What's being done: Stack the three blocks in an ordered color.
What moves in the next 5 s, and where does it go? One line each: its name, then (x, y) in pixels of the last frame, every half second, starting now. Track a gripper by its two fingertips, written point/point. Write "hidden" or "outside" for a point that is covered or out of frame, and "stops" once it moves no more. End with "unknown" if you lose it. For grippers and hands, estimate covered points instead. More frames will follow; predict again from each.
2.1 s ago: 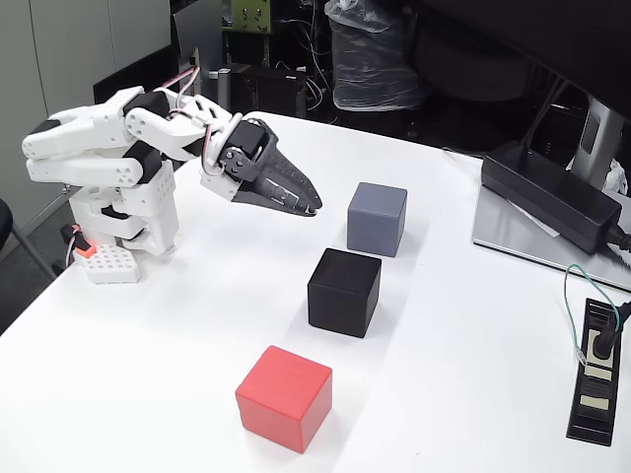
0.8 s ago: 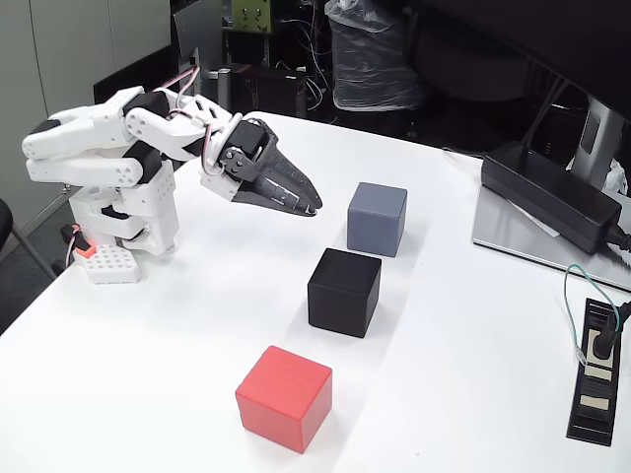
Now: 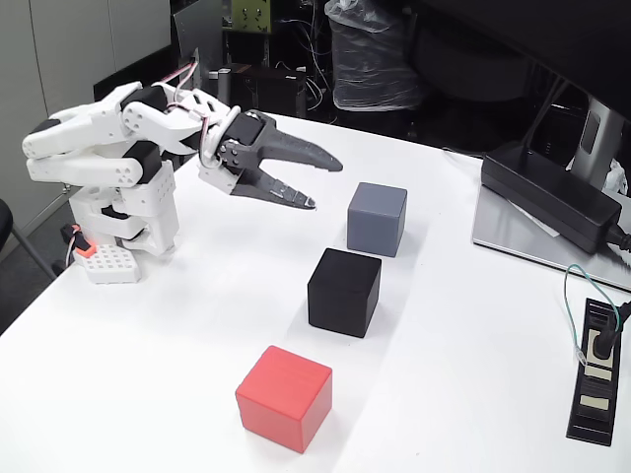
gray block: (377, 219) (377, 219) (377, 219) (377, 219) (377, 219) (373, 218) (367, 217) (394, 167) (395, 206) (362, 248) (322, 286)
gripper: (320, 209)/(344, 177) (281, 80)/(306, 17) (321, 82)/(377, 37) (333, 129)/(401, 112) (349, 192)/(413, 190) (345, 213)/(407, 216) (345, 215)/(392, 217) (363, 170)/(413, 167) (374, 192)/(432, 189) (330, 246)/(393, 252) (251, 291)/(308, 315)

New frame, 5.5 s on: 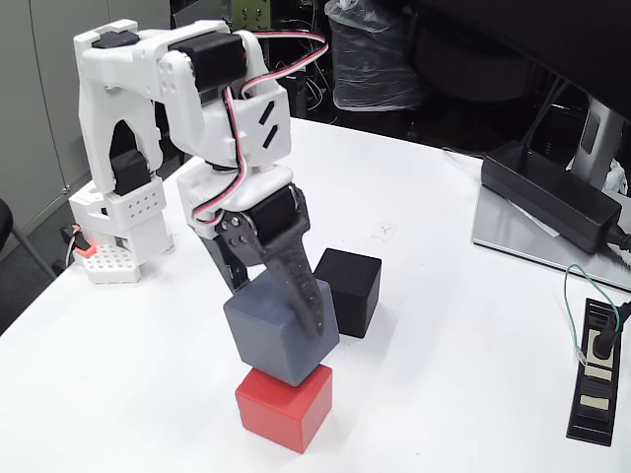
gray block: (282, 324) (268, 346) (253, 357) (258, 356) (267, 356) (276, 356) stops
gripper: (254, 309)/(311, 333) (235, 334)/(287, 364) (226, 338)/(276, 371) (240, 333)/(293, 362) (246, 330)/(301, 357) (248, 340)/(303, 370) (248, 340)/(310, 374) (247, 335)/(334, 381) (275, 265)/(379, 283) (320, 215)/(419, 217) (303, 258)/(391, 284)

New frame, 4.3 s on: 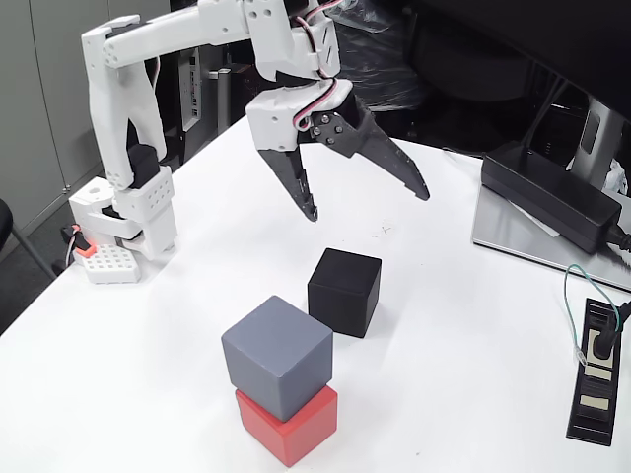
black block: (344, 292) (344, 292) (344, 292) (335, 290) (346, 292) (374, 252) (362, 234) (333, 209) (269, 230) (241, 241) (241, 262)
gripper: (317, 218)/(421, 214) (310, 242)/(403, 260) (298, 270)/(382, 299) (298, 274)/(359, 296) (316, 282)/(369, 296) (343, 251)/(404, 258) (330, 216)/(397, 207) (295, 198)/(360, 181) (235, 222)/(292, 217) (208, 236)/(257, 237) (207, 243)/(256, 248)

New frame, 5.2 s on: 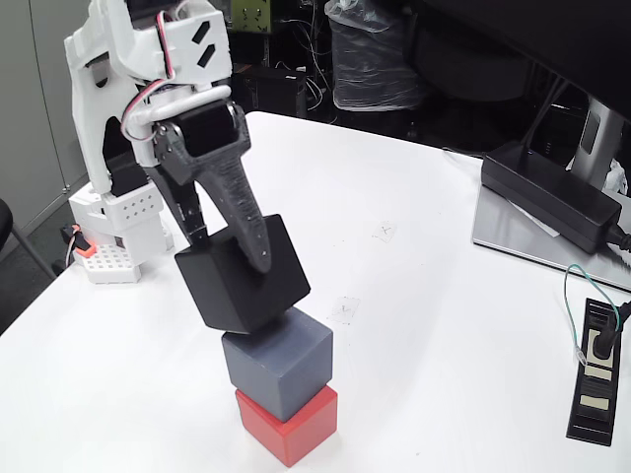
black block: (243, 275) (247, 277) (251, 280) (255, 282) (262, 298) (269, 315) (272, 321) stops
gripper: (212, 259)/(262, 271) (212, 261)/(263, 273) (222, 268)/(275, 274) (223, 269)/(276, 275) (222, 267)/(288, 275) (222, 267)/(288, 275) (245, 257)/(306, 259) (300, 184)/(300, 183) (245, 64)/(246, 63) (297, 128)/(297, 127) (312, 210)/(312, 210)

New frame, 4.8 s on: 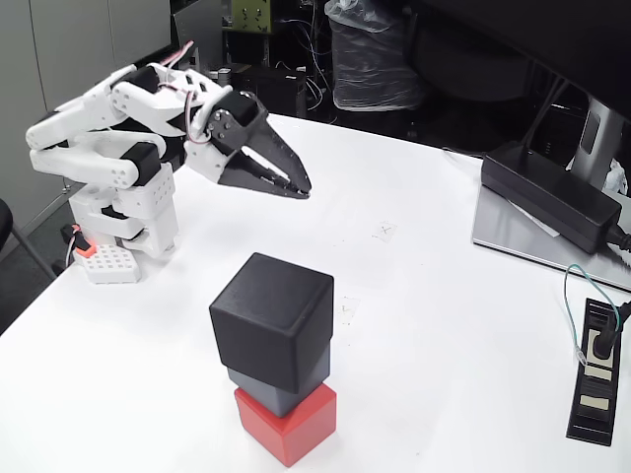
gripper: (312, 189)/(312, 189) (314, 216)/(314, 216) (314, 216)/(314, 216) (311, 223)/(311, 223) stops

